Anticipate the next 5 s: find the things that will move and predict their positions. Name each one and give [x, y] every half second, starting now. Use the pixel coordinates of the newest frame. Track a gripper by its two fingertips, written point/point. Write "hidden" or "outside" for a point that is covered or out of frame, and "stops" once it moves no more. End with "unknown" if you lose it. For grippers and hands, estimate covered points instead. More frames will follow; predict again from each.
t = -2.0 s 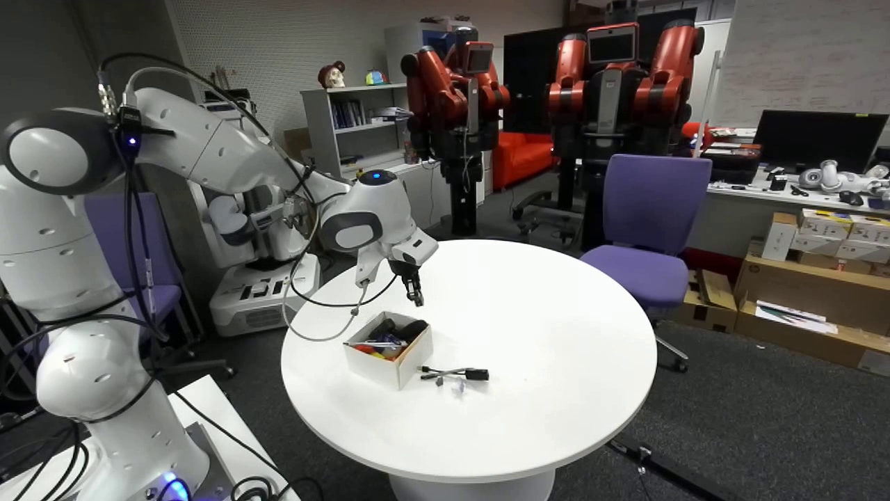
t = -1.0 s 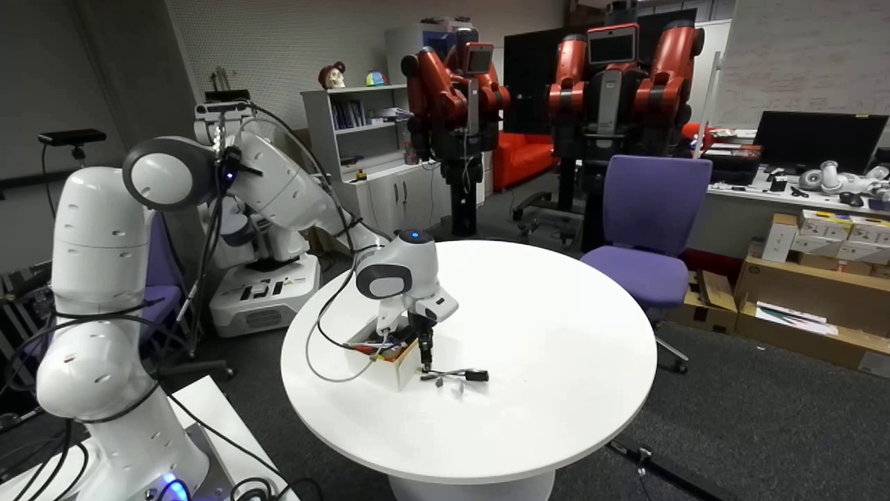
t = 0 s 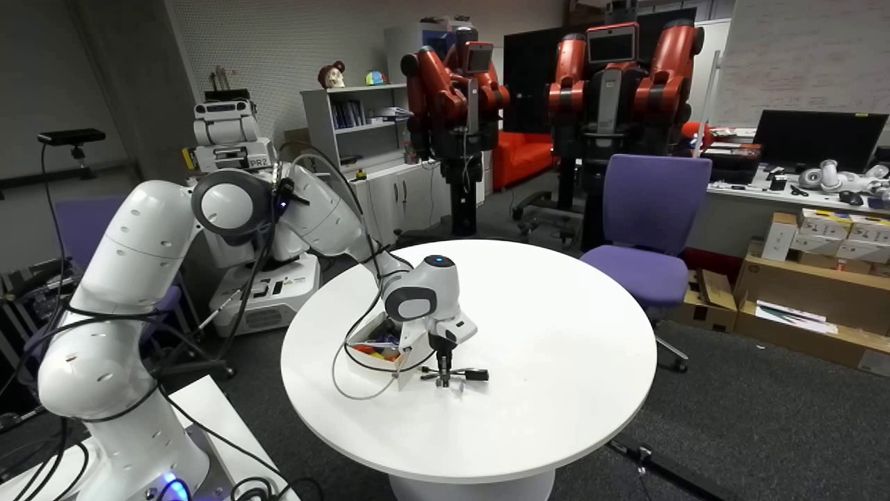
small dark clip: [439, 381] [439, 381] [439, 381] [439, 381] [439, 381] [439, 378] [433, 366] [409, 344] [388, 326] [391, 330] [391, 336]
gripper: [447, 387]/[447, 380] [446, 385]/[446, 383] [446, 387]/[445, 382] [446, 389]/[445, 380] [444, 389]/[443, 381] [442, 386]/[442, 385] [439, 367]/[439, 366] [415, 333]/[415, 332] [391, 325]/[390, 324] [389, 326]/[384, 314] [389, 318]/[382, 297]

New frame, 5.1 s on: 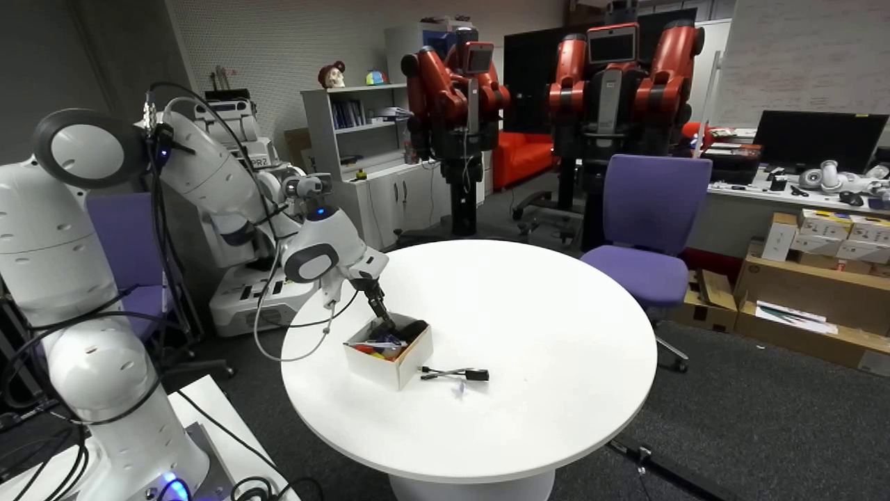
black adapter with short cable: [462, 373] [462, 373] [462, 373] [462, 373] [462, 373] [462, 373] [461, 374] [460, 375] [463, 361] [466, 344] [443, 327]
gripper: [389, 318]/[383, 297] [407, 342]/[404, 318] [431, 353]/[431, 329] [446, 364]/[449, 342] [465, 373]/[470, 351] [475, 381]/[481, 359] [478, 389]/[483, 369] [479, 387]/[481, 379] [485, 377]/[486, 372] [488, 350]/[489, 345] [472, 333]/[473, 329]

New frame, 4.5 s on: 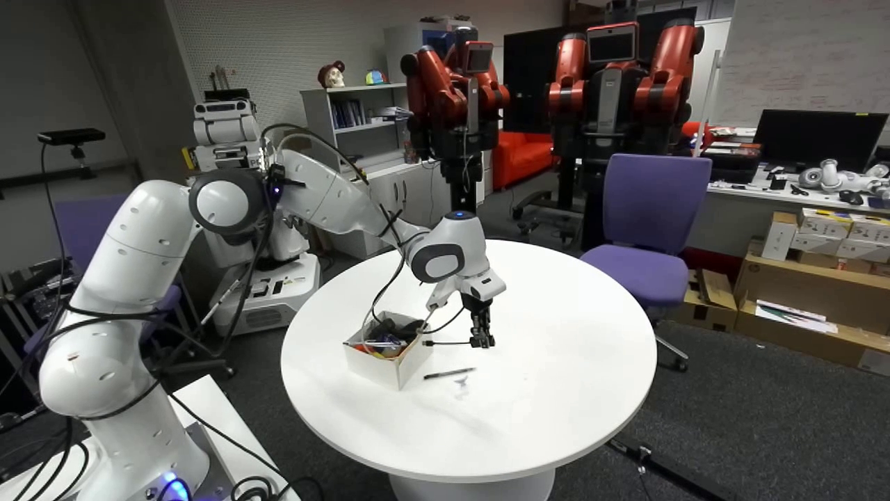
black adapter with short cable: [466, 342] [442, 326] [417, 309] [403, 305] [399, 308] [390, 317] [387, 322] stops
gripper: [487, 349]/[488, 344] [470, 332]/[471, 327] [439, 308]/[439, 304] [427, 298]/[426, 295] [422, 299]/[420, 296] [413, 307]/[411, 304] [408, 314]/[406, 311] [409, 317]/[406, 313] [412, 319]/[403, 308] [413, 326]/[403, 313] [427, 355]/[420, 336]

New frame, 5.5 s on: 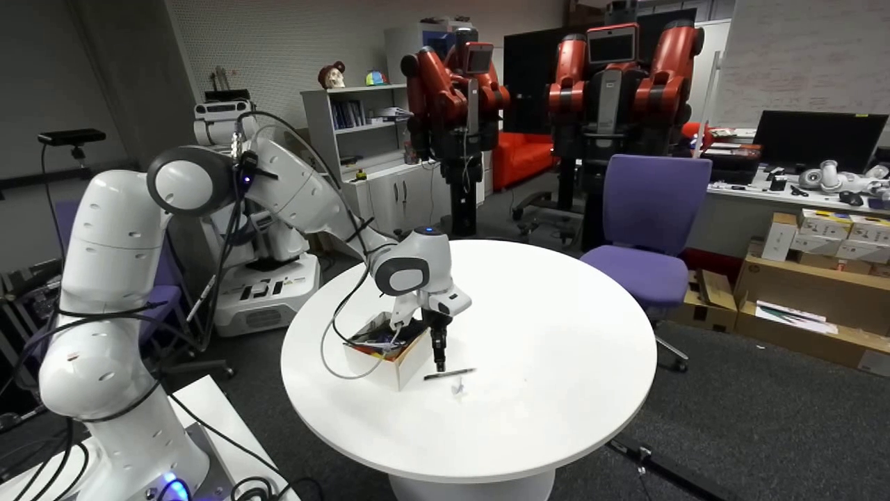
small white plastic piece: [458, 387] [458, 387] [458, 387] [458, 387] [458, 387] [461, 387] [464, 379] [462, 354] [430, 342] [398, 331] [392, 327]
gripper: [443, 371]/[442, 349] [458, 391]/[460, 369] [462, 401]/[464, 379] [458, 398]/[460, 376] [457, 402]/[459, 382] [460, 396]/[460, 389] [465, 388]/[465, 387] [462, 361]/[462, 360] [428, 341]/[428, 340] [397, 333]/[397, 333] [390, 329]/[388, 324]

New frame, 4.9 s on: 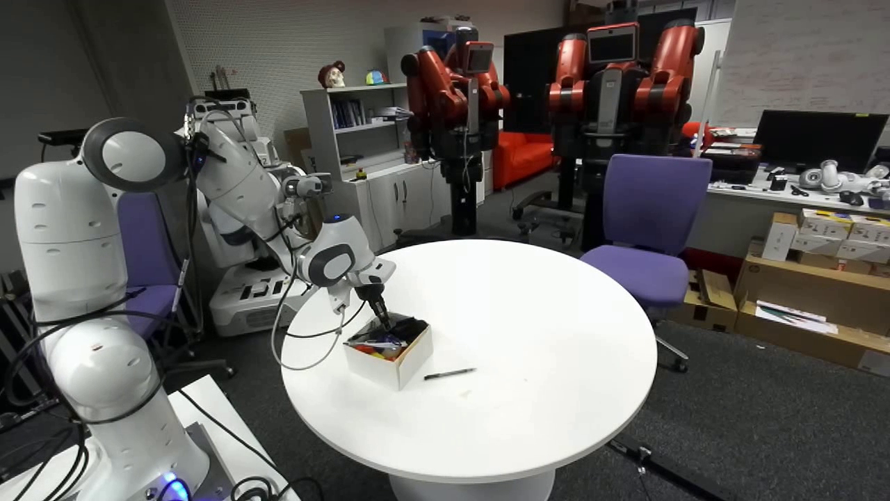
gripper: [390, 328]/[388, 325] [394, 329]/[389, 315] [398, 337]/[392, 318] [416, 343]/[414, 322] [438, 362]/[438, 340] [449, 375]/[450, 353] [449, 381]/[451, 360] [450, 386]/[451, 364] [453, 384]/[454, 369] [456, 376]/[456, 374] [457, 376]/[457, 374]

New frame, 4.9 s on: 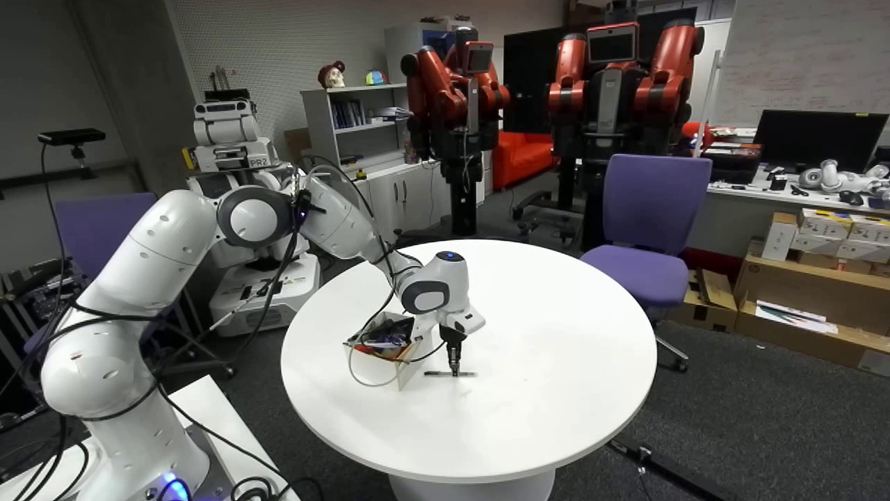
black pen: [449, 373] [457, 361] [446, 327] [421, 312] [396, 312] [388, 320] [383, 328] stops
gripper: [456, 376]/[456, 374] [464, 365]/[464, 363] [457, 330]/[456, 328] [426, 309]/[426, 307] [399, 312]/[399, 310] [392, 320]/[391, 319] [390, 329]/[390, 328] [391, 334]/[389, 326] [396, 331]/[392, 315] [411, 335]/[404, 319] [424, 337]/[407, 325]

